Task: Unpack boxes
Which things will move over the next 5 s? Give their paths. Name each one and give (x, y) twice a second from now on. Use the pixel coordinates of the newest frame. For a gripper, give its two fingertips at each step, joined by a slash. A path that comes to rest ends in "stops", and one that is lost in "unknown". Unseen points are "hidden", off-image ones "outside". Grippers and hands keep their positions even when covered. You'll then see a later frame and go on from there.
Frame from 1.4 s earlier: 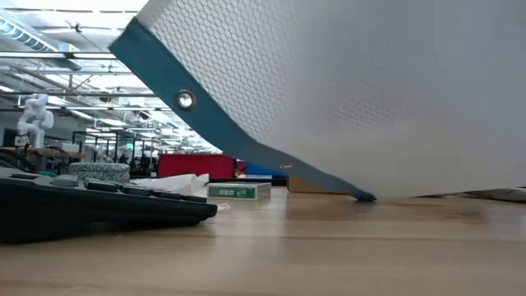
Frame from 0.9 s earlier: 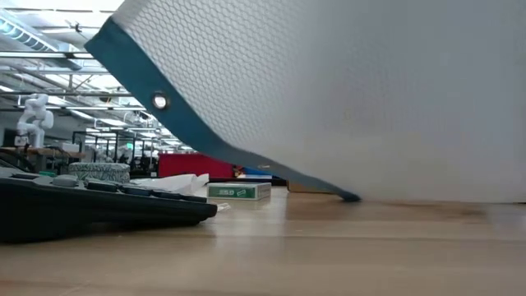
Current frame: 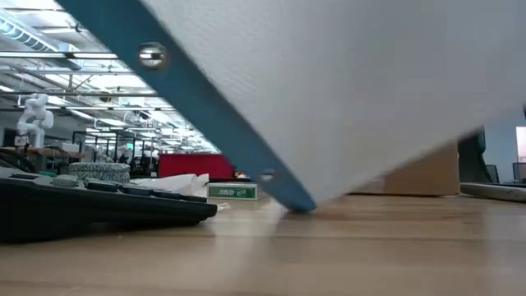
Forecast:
white mesh pouch with blue trim: (316, 49) (318, 49) (320, 49) (319, 51) (317, 53) (319, 53) (321, 53) (321, 53) (334, 63) (337, 66) (338, 66)

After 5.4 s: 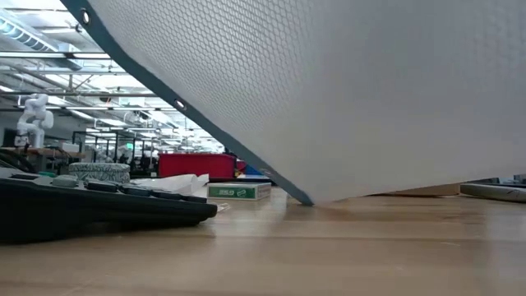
white mesh pouch with blue trim: (339, 66) (340, 66) (341, 67) (344, 67) (353, 66) (359, 70) (361, 79) (364, 89) (367, 95) (369, 94) (364, 91)
left gripper: outside outside outside outside outside outside outside outside outside (56, 122)/(68, 113) (76, 146)/(94, 133)
right gripper: outside outside outside outside outside outside outside outside (388, 45)/(395, 46) (394, 41)/(401, 42) (395, 33)/(402, 34)

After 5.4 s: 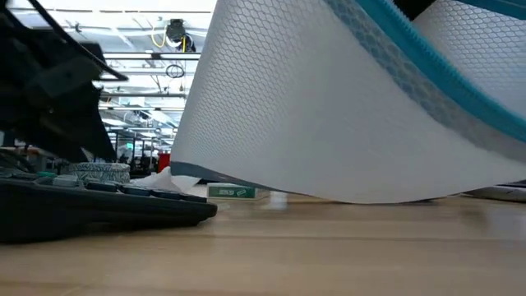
white mesh pouch with blue trim: (358, 86) (358, 86) (359, 94) (363, 107) (366, 119) (329, 74) (303, 39) (310, 44) (286, 46) (300, 59) (322, 29)
green patterned tape roll: (99, 175) (99, 175) (107, 138) (120, 76) (133, 14) hidden hidden hidden (257, 134) (236, 125) (284, 94)
left gripper: (85, 165)/(113, 160) (88, 177)/(122, 180) (89, 143)/(132, 146) (85, 81)/(146, 83) (82, 18)/(160, 21) outside outside outside outside outside outside
right gripper: (402, 21)/(408, 22) (406, 18)/(413, 18) (396, 33)/(402, 34) (376, 62)/(383, 63) (357, 91)/(363, 92) outside outside outside outside outside outside

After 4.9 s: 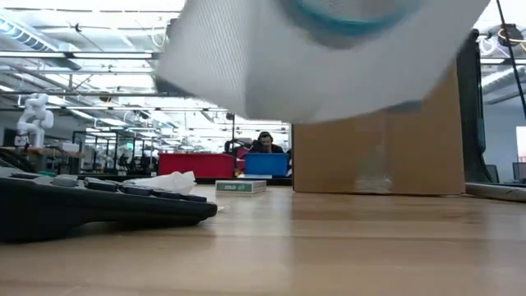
white mesh pouch with blue trim: (321, 29) (332, 29) (346, 38) (352, 57) (302, 68) (292, 78) (282, 86) (259, 86) (311, 86) (292, 85) (301, 67)
black desk calculator: (90, 203) (90, 203) (112, 126) (136, 53) hidden hidden (242, 9) (185, 20) (238, 70) (231, 69) (256, 56)
green patterned tape roll: (279, 95) (312, 93) (325, 113) (329, 140) (256, 151) (247, 161) (237, 170) (229, 161) (262, 164) (252, 155) (267, 140)
crumpled clear tape scrap: (215, 206) (215, 206) (212, 209) (205, 217) stops
left gripper: outside (35, 153)/(50, 157) (37, 136)/(58, 123) outside outside outside outside outside outside outside outside

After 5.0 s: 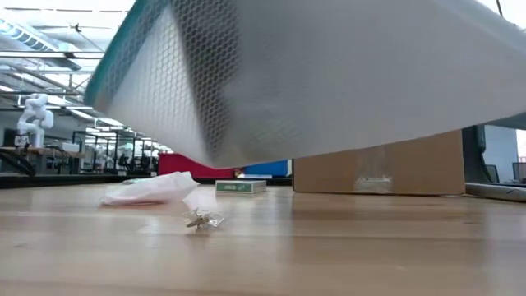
white mesh pouch with blue trim: (300, 66) (308, 90) (346, 99) (354, 110) (349, 115) (349, 115) (355, 115) (364, 115) (374, 119) (378, 115) (378, 115)
black desk calculator: (247, 53) (382, 86) (350, 125) (322, 190) (312, 224) (310, 222) (324, 221) (350, 220) (419, 218) (442, 230) (431, 230)
green patterned tape roll: (265, 138) (302, 169) hidden hidden hidden hidden hidden hidden hidden hidden hidden
crumpled clear tape scrap: (203, 220) (203, 220) (203, 220) hidden hidden hidden hidden hidden (186, 215) stops
left gripper: outside outside outside (119, 18)/(134, 22) (161, 58)/(182, 53) (201, 121)/(217, 115) (216, 147)/(225, 143) (227, 149)/(236, 145) (242, 138)/(251, 134) (245, 142)/(253, 138) (244, 145)/(253, 141)

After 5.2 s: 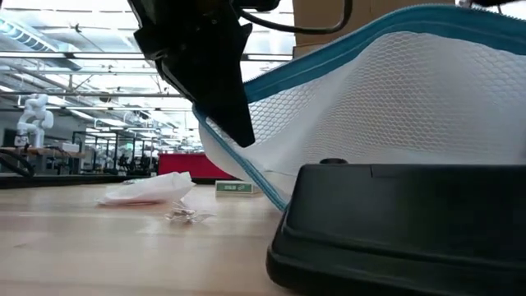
white mesh pouch with blue trim: (378, 115) (382, 126) (387, 120) (390, 115) (390, 115) (389, 115) (386, 115) (383, 93) (373, 65) (364, 30) (362, 8)
black desk calculator: (427, 230) (445, 206) (467, 211) (478, 214) (480, 215) (479, 211) (477, 204) (431, 136) (390, 58) (362, 13) (333, 8)
green patterned tape roll: hidden (374, 185) (383, 185) (386, 185) (382, 185) (380, 185) (378, 185) hidden hidden (433, 86) (464, 33)
left gripper: (244, 146)/(252, 142) (251, 149)/(260, 145) (263, 135)/(273, 130) (270, 124)/(280, 118) (269, 125)/(279, 118) (267, 125)/(278, 118) (266, 124)/(277, 118) (263, 104)/(274, 99) outside outside outside

